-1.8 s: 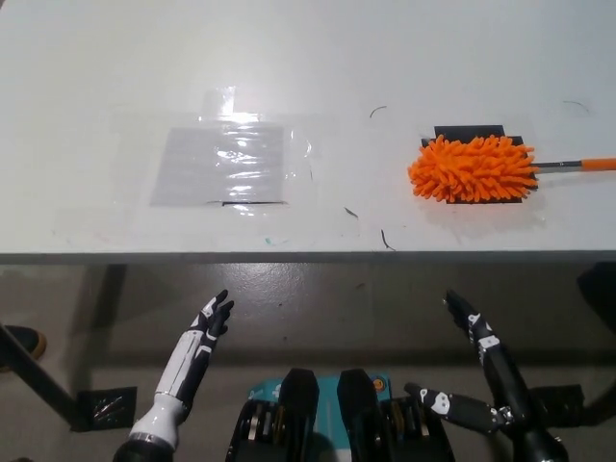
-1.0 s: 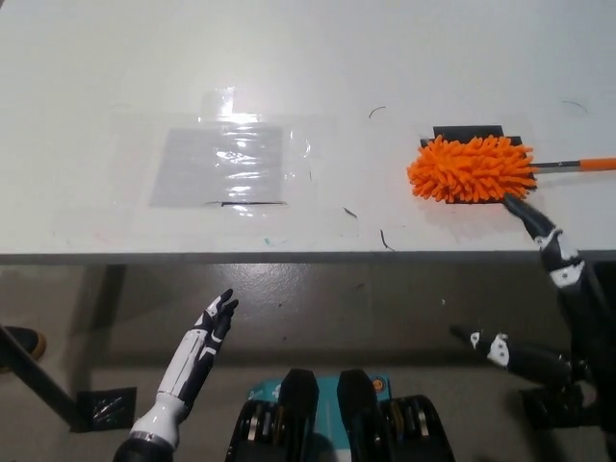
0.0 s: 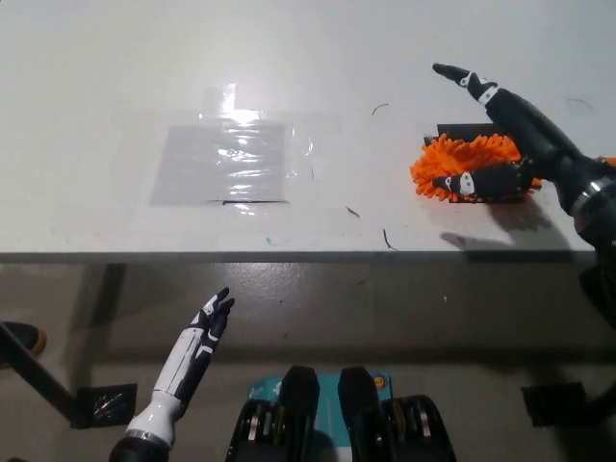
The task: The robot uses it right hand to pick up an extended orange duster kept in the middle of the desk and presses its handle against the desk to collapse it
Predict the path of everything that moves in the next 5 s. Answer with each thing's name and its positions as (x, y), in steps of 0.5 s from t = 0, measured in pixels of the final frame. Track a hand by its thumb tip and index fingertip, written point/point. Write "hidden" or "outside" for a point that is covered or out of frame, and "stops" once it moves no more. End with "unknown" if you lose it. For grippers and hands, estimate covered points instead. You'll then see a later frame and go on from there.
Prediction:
orange duster: (499, 168) (499, 168) (499, 168) (499, 168) (499, 168) (499, 170) (491, 152) (498, 125) (506, 68) hidden (499, 5)
left robot hand: (227, 311)/(227, 288) (224, 315)/(226, 288) (224, 316)/(226, 288) (225, 318)/(226, 289) (226, 320)/(226, 291) (224, 320)/(225, 290) (223, 319)/(224, 289) (222, 321)/(223, 290) (221, 326)/(222, 295) (223, 331)/(222, 301) (223, 331)/(222, 302)
right robot hand: (433, 182)/(433, 66) (440, 179)/(435, 79) (446, 179)/(436, 86) (448, 188)/(436, 98) (450, 197)/(436, 113) (451, 202)/(440, 129) (453, 166)/(453, 99) (465, 130)/(477, 68) (476, 65)/(496, 29) outside (465, 0)/(509, 0)

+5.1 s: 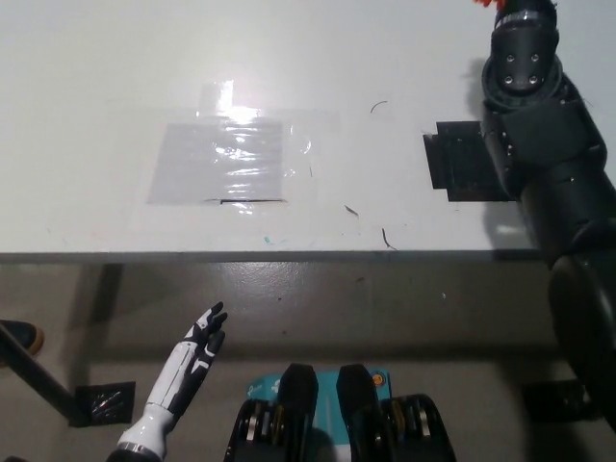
orange duster: (499, 5) (483, 29) (478, 39) (478, 49) (470, 78) (446, 90) (442, 96) (454, 86) (447, 86) (447, 125) (447, 141)
left robot hand: (223, 331)/(222, 302) (222, 333)/(222, 304) (222, 332)/(221, 303) (223, 324)/(222, 293) (221, 319)/(220, 289) (219, 320)/(218, 291) (218, 330)/(217, 300) stops
right robot hand: (465, 0)/(509, 0) (450, 0)/(510, 0) (447, 0)/(512, 0) (452, 8)/(520, 0) (437, 61)/(511, 44) (416, 90)/(480, 50) (415, 103)/(472, 64) (428, 99)/(466, 43) (423, 111)/(430, 45) (427, 147)/(432, 68) (408, 119)/(419, 23)

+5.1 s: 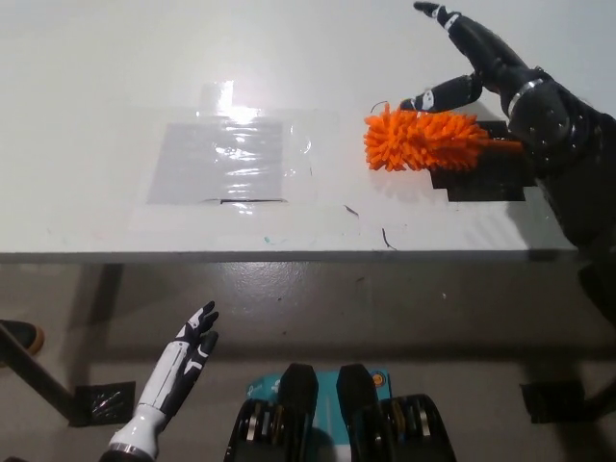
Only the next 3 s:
left robot hand: (216, 332)/(214, 301) (217, 335)/(214, 305) (218, 331)/(217, 303) (229, 294)/(225, 264) (232, 293)/(233, 257) (213, 328)/(213, 293) (187, 344)/(193, 304)
right robot hand: (400, 105)/(415, 5) (404, 124)/(429, 8) (428, 249)/(465, 129) (452, 342)/(521, 208) (443, 354)/(508, 237) (438, 372)/(503, 262) (439, 403)/(501, 299)

